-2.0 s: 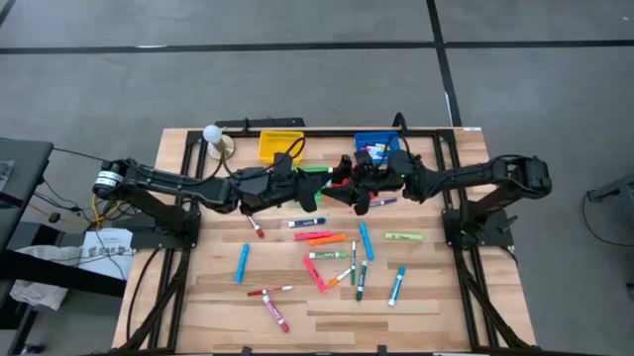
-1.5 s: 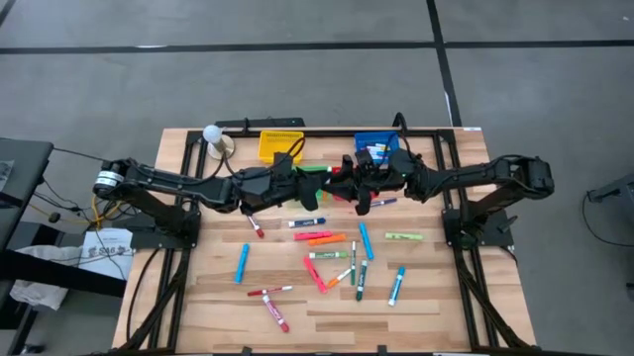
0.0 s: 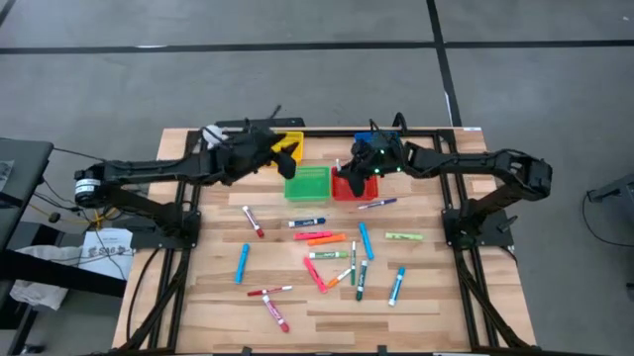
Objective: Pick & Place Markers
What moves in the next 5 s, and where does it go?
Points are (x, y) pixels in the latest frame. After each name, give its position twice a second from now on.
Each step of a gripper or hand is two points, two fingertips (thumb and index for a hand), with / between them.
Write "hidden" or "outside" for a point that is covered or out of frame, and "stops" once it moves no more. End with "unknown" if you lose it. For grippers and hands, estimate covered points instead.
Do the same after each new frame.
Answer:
white marker with orange cap: (341, 175) hidden hidden hidden hidden hidden hidden hidden (378, 148) stops
robot's left gripper: (288, 135)/(298, 143) (284, 160)/(291, 167) (271, 166)/(277, 172) (267, 161)/(273, 166) (268, 161)/(273, 166) (268, 161)/(273, 166) (268, 161)/(273, 166) (268, 161)/(273, 166) (268, 161)/(273, 166) (271, 169)/(276, 175) (276, 183)/(279, 189)
robot's right gripper: (335, 173)/(335, 172) (366, 144)/(367, 143) (387, 138)/(387, 136) (375, 142)/(375, 141) (375, 148)/(375, 146) (378, 146)/(378, 144) (377, 151)/(377, 149) (377, 152)/(377, 148) (370, 143)/(370, 138) (364, 144)/(364, 141) (386, 155)/(387, 153)

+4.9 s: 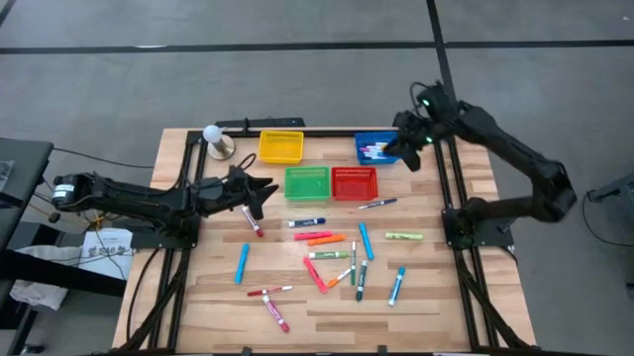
robot's left gripper: (275, 180)/(279, 186) (291, 193)/(294, 200) (314, 230)/(316, 238) (325, 260)/(328, 270) (339, 272)/(341, 282) (340, 280)/(344, 288) (335, 277)/(340, 285) (337, 276)/(342, 283) (345, 289)/(349, 297) (339, 276)/(344, 283) (329, 255)/(333, 265)
robot's right gripper: (383, 153)/(383, 151) (395, 164)/(395, 162) (398, 183)/(398, 180) (397, 186)/(397, 184) (397, 187)/(397, 185) (397, 187)/(397, 185) (397, 184)/(397, 182) (397, 184)/(397, 182) (397, 184)/(397, 182) (397, 184)/(397, 182) (396, 191)/(395, 189)

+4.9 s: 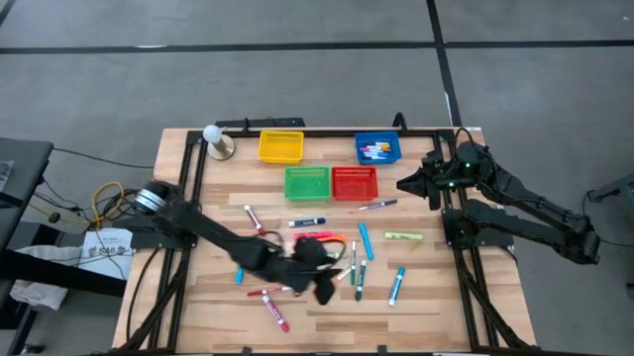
robot's left gripper: (336, 261)/(341, 271) (288, 230)/(293, 239) (267, 220)/(270, 228) (264, 224)/(267, 232) (263, 233)/(263, 242) (261, 239)/(261, 248) stops
robot's right gripper: (396, 187)/(396, 185) (394, 216)/(392, 213) (368, 253)/(366, 250) (350, 269)/(347, 266) (344, 281)/(342, 278) (344, 284)/(339, 275) (343, 283)/(339, 274) (340, 277)/(336, 269) (342, 281)/(337, 273) (342, 282)/(339, 275) (338, 277)/(338, 276)

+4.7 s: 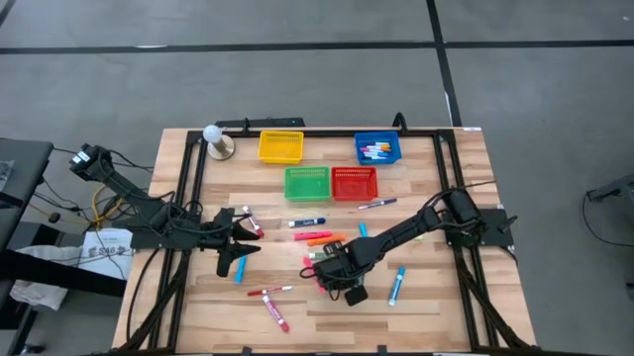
hand on the right: outside outside outside outside outside outside outside (415, 348)/(419, 337) (413, 343)/(414, 331) (412, 341)/(412, 329) (406, 340)/(413, 329)
robot's left gripper: (261, 239)/(261, 248) (261, 239)/(261, 248) (261, 238)/(261, 248) (262, 234)/(261, 245) (256, 217)/(254, 228) stops
robot's right gripper: (341, 281)/(338, 276) (338, 273)/(338, 272) (350, 234)/(350, 232) (360, 212)/(360, 210) (365, 174)/(365, 172) (375, 138)/(375, 136) (376, 140)/(376, 138) (373, 145)/(373, 143) (373, 152)/(373, 150) stops

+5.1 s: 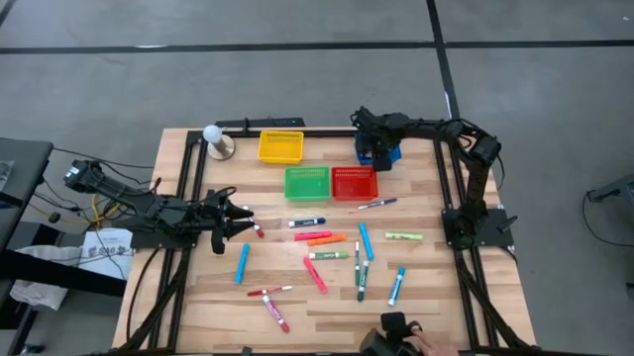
thin white marker with green cap: (358, 263) (358, 263) (358, 263) (358, 263) (358, 263) (358, 263) (358, 263) (358, 263) (357, 263) (355, 256) (356, 228)
thick dark green marker: (363, 281) (363, 281) (363, 281) (363, 281) (363, 281) (363, 281) (363, 281) (363, 281) (364, 281) (374, 282) (384, 283)
robot's right gripper: (377, 152)/(376, 145) (374, 147)/(374, 140) (379, 184)/(380, 176) (376, 232)/(379, 226) (357, 263)/(362, 258) (353, 267)/(359, 264) (354, 260)/(360, 257) (355, 257)/(360, 254) (351, 260)/(357, 257) (353, 255)/(356, 254) (348, 231)/(350, 231)

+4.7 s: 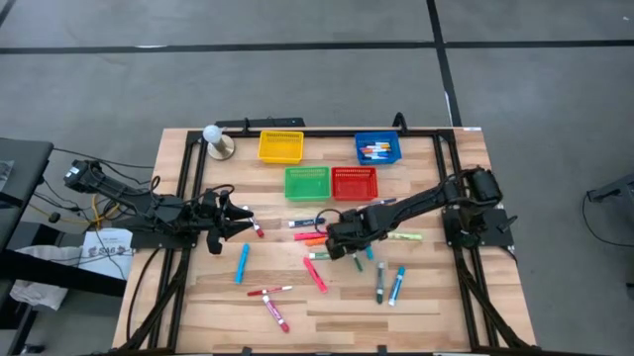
thin white marker with green cap: (354, 251) (358, 213) (363, 175) hidden hidden (355, 178) (353, 182) stops
robot's right gripper: (350, 248)/(351, 248) (350, 212)/(351, 212) (364, 170)/(365, 169) (358, 167)/(358, 166) (355, 175)/(355, 173) (349, 177)/(349, 175) (351, 180)/(351, 178) (349, 180)/(350, 175) (370, 181)/(370, 174) (393, 197)/(393, 191) (388, 203)/(388, 197)

